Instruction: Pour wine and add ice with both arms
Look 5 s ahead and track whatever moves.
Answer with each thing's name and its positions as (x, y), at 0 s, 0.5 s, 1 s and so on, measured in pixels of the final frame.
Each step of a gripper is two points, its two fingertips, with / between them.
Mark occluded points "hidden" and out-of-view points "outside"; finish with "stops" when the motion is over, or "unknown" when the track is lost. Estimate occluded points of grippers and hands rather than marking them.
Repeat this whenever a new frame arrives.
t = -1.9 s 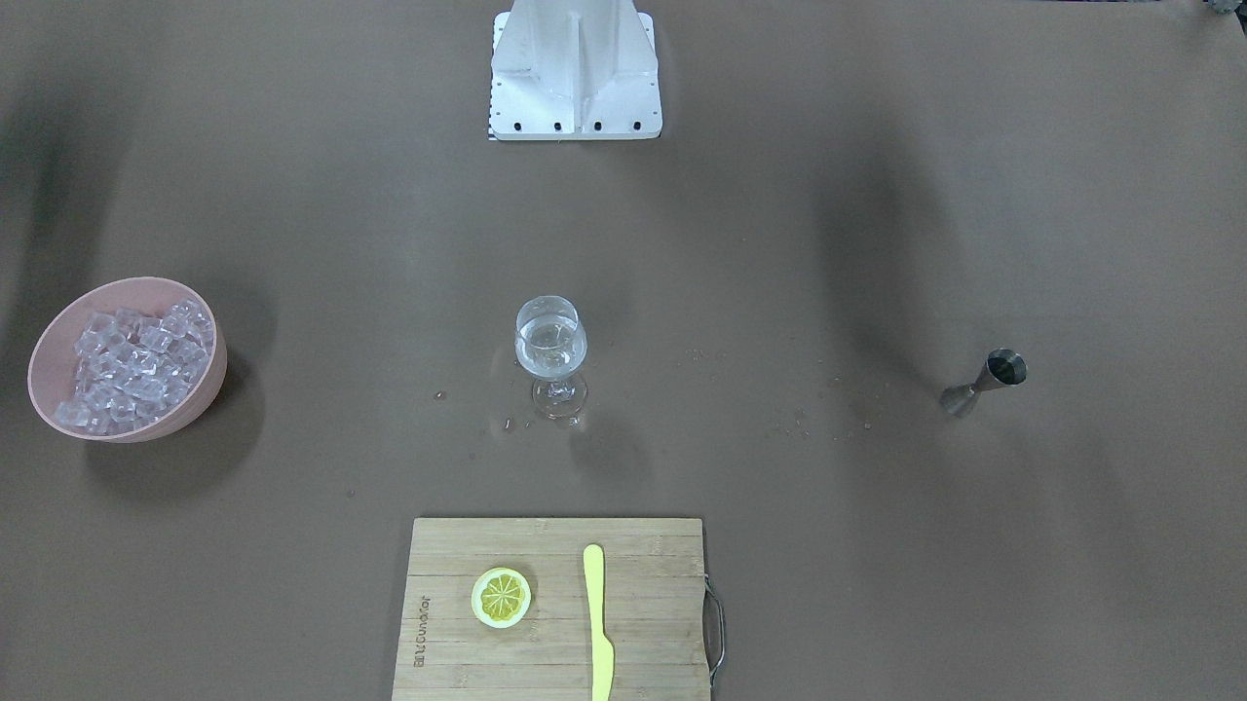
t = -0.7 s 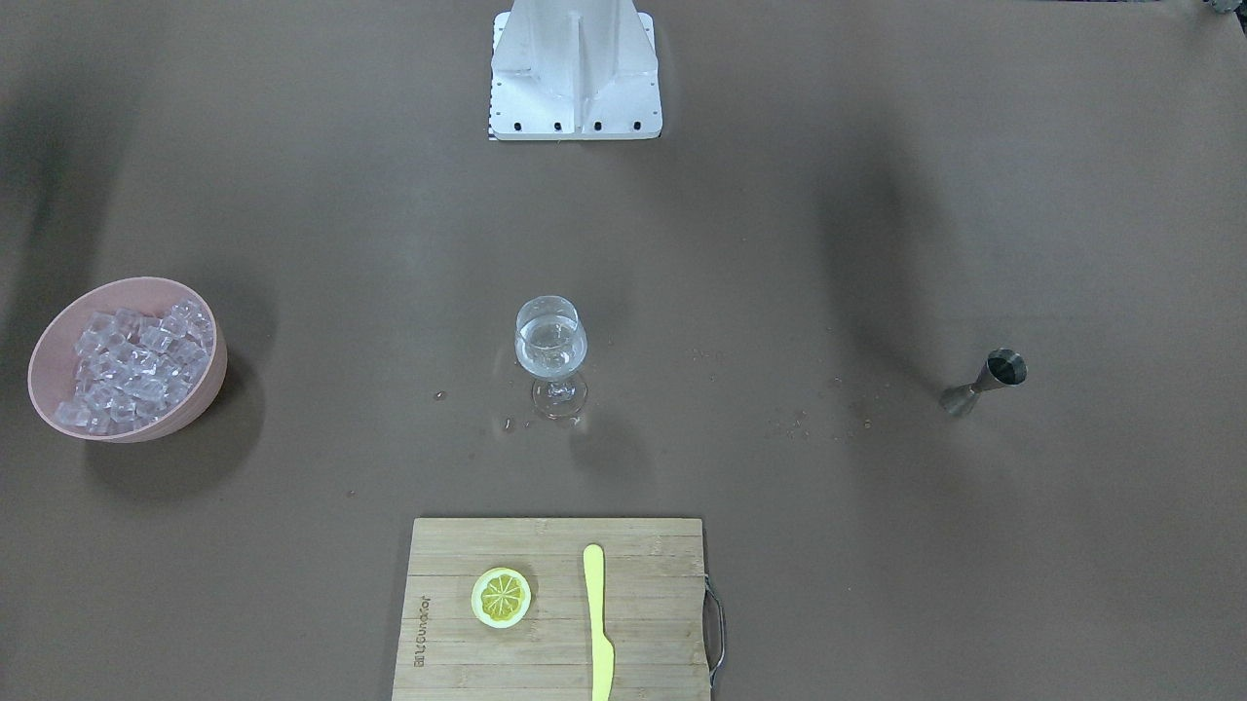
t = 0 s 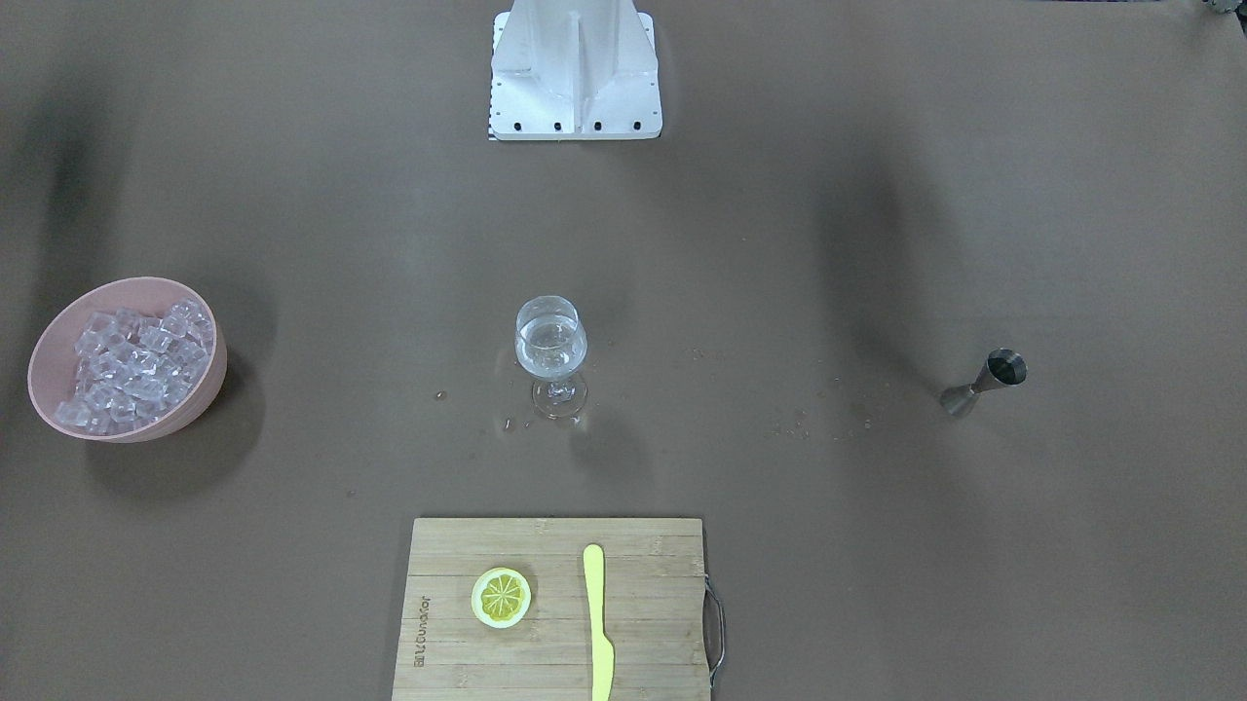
robot's left gripper: outside outside outside outside (1235, 299)/(1151, 272) (1139, 319)/(1055, 306) (1062, 318)/(982, 317) (1042, 317)/(968, 326) (1019, 351)/(953, 363) (1018, 354)/(952, 367) (1028, 349)/(960, 361)

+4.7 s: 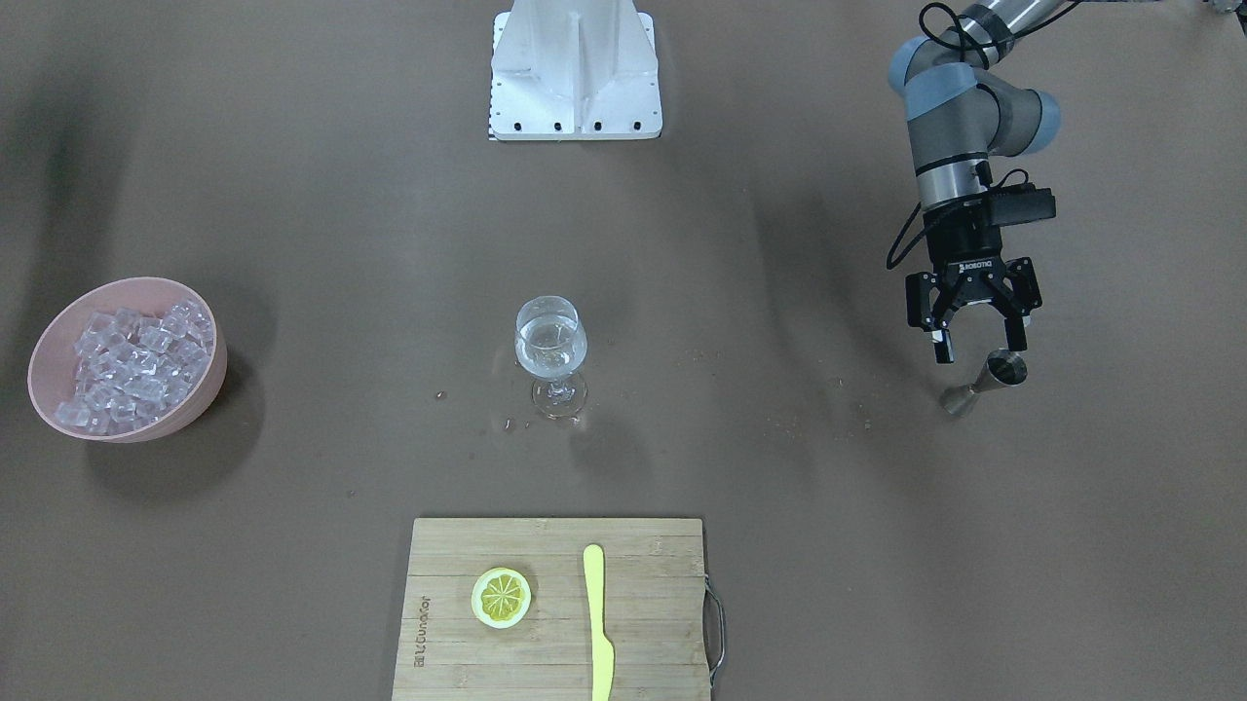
steel jigger: (984, 382) (984, 382) (984, 382) (984, 382) (984, 382) (984, 382) (987, 381) (990, 380) (992, 379) (931, 353) (870, 328)
robot's left gripper: (1017, 352)/(950, 364) (1037, 346)/(970, 358) (1039, 352)/(970, 362) (1033, 371)/(966, 382) (1023, 393)/(958, 405) (1012, 397)/(952, 404) (998, 407)/(978, 410) (1003, 408)/(986, 410) (997, 407)/(980, 407) (956, 399)/(936, 394) (866, 367)/(849, 357)

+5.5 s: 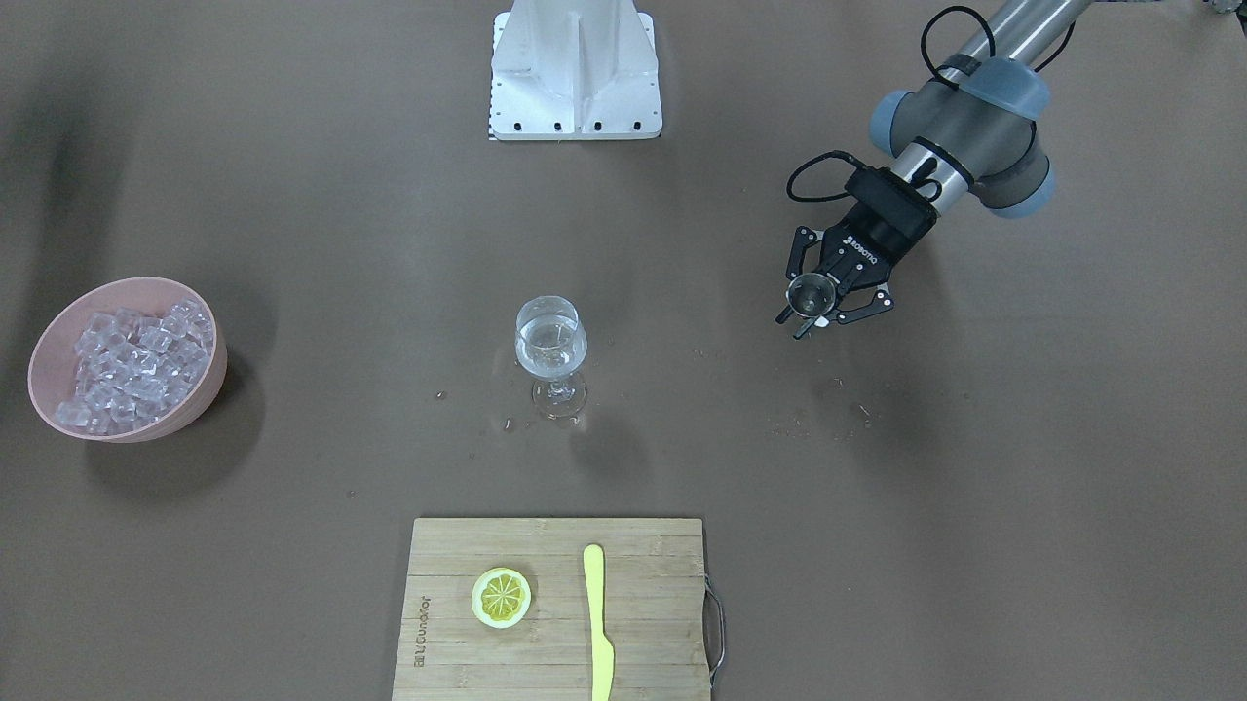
steel jigger: (809, 302) (737, 294) (665, 286) (625, 282) (613, 282) (601, 282) (600, 287) (603, 293) (608, 297) stops
robot's left gripper: (793, 338)/(779, 326) (709, 319)/(699, 304) (647, 317)/(638, 301) (616, 320)/(608, 303) (608, 310)/(599, 293) (608, 313)/(599, 297) (608, 324)/(598, 309) (610, 327)/(602, 313) (608, 325)/(601, 311) (620, 331)/(614, 317) (622, 329)/(617, 316)

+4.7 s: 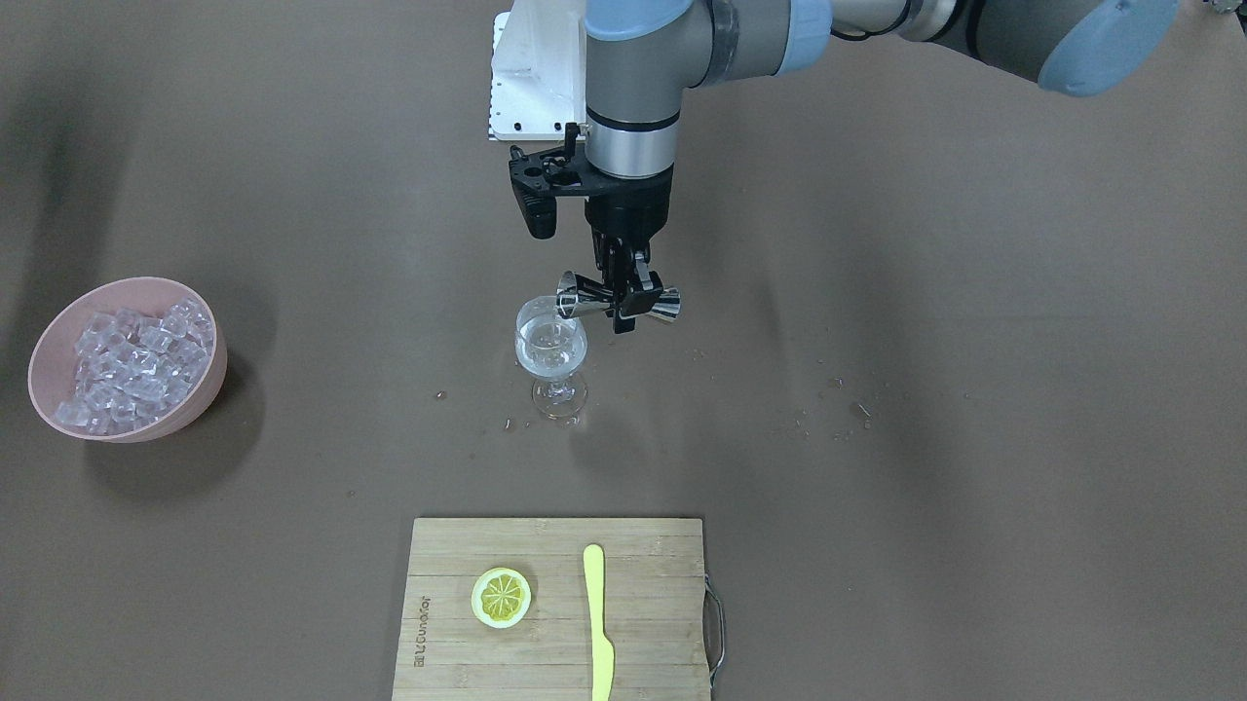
steel jigger: (618, 300) (616, 293) (613, 286) (607, 287) (603, 285) (599, 276) (636, 294) (684, 319) (732, 343) (797, 344) (900, 352)
robot's left gripper: (624, 332)/(618, 319) (625, 329)/(620, 316) (624, 319)/(620, 308) (618, 319)/(616, 307) (617, 322)/(615, 311) (613, 314)/(611, 303) (624, 329)/(621, 317) (696, 363)/(686, 348) (738, 374)/(724, 361) (790, 375)/(773, 364) (889, 386)/(868, 379)

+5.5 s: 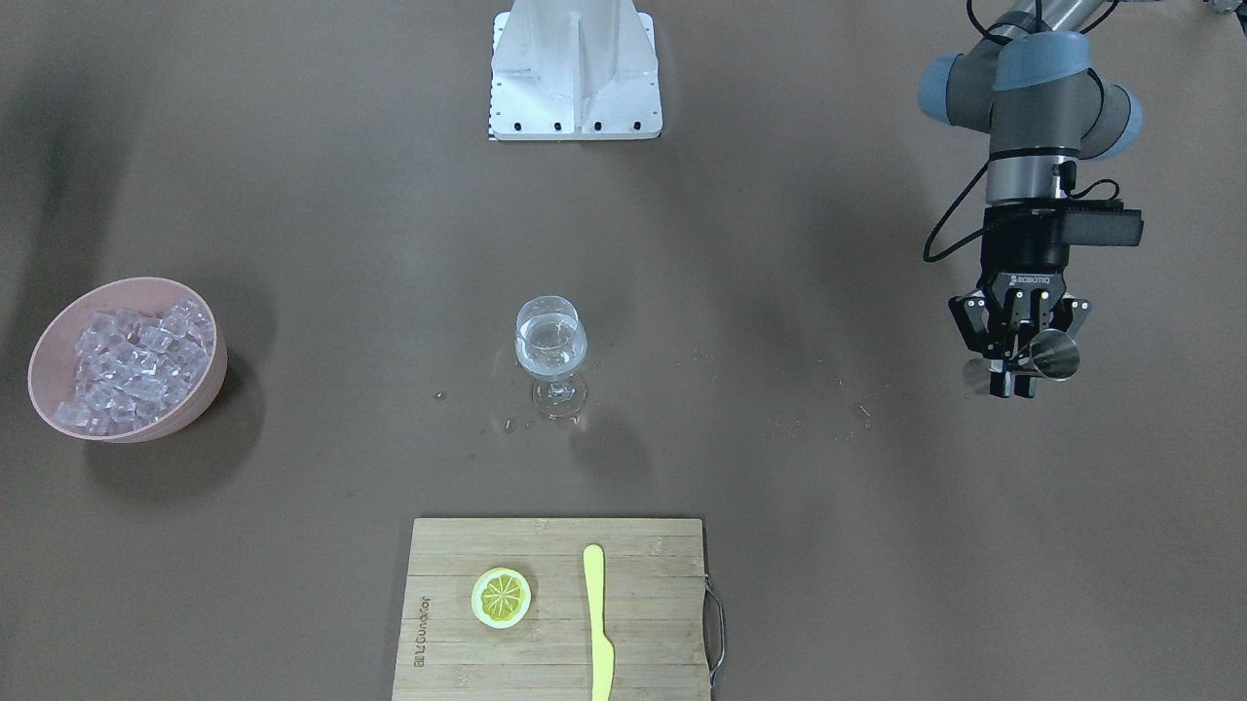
steel jigger: (1023, 364) (1039, 369) (1016, 381) (988, 393) (960, 405) (950, 409) (942, 411) stops
robot's left gripper: (1019, 396)/(999, 396) (1049, 401)/(1030, 403) (1023, 405)/(1005, 409) (998, 417)/(980, 421) (970, 432)/(953, 436) (959, 438)/(942, 442) (952, 441)/(934, 443) (960, 438)/(919, 440) (960, 433)/(910, 433) (985, 422)/(913, 418) (999, 420)/(925, 414)

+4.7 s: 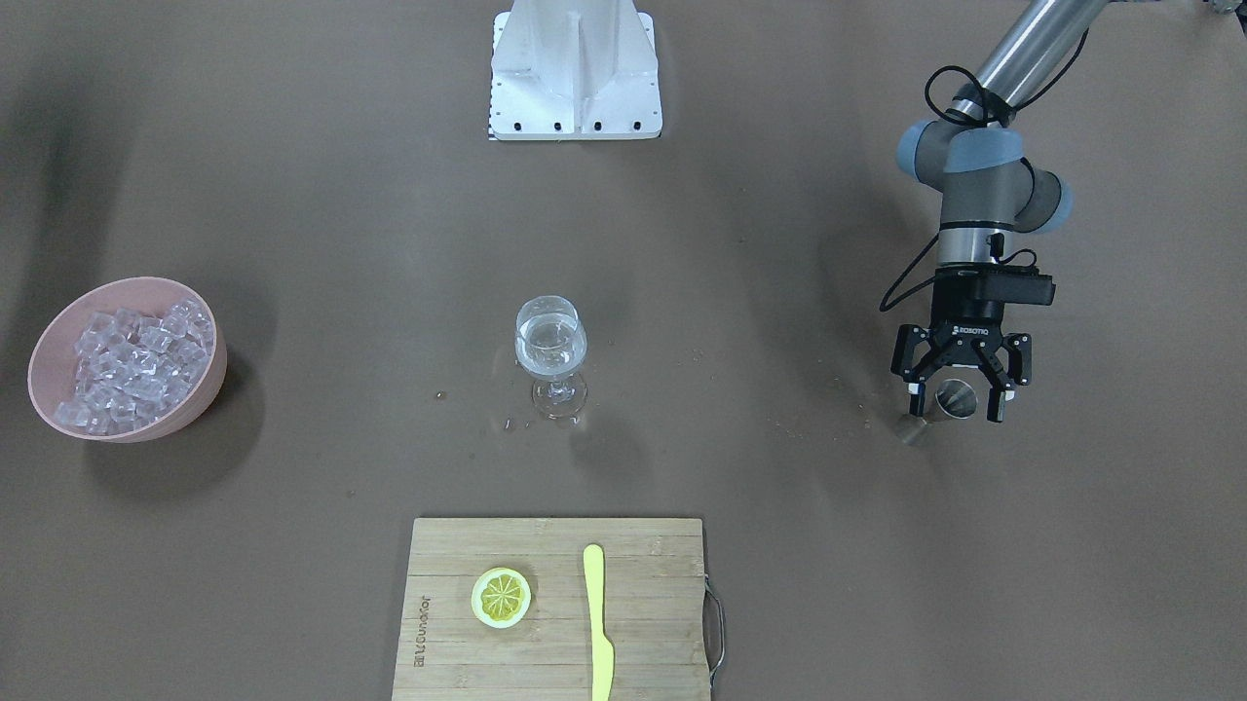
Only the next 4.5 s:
robot's left gripper: (992, 422)/(919, 417) (998, 419)/(924, 412) (1021, 411)/(945, 400) (1111, 351)/(1026, 335) (1224, 309)/(1124, 292) outside/(1208, 264) outside outside outside outside

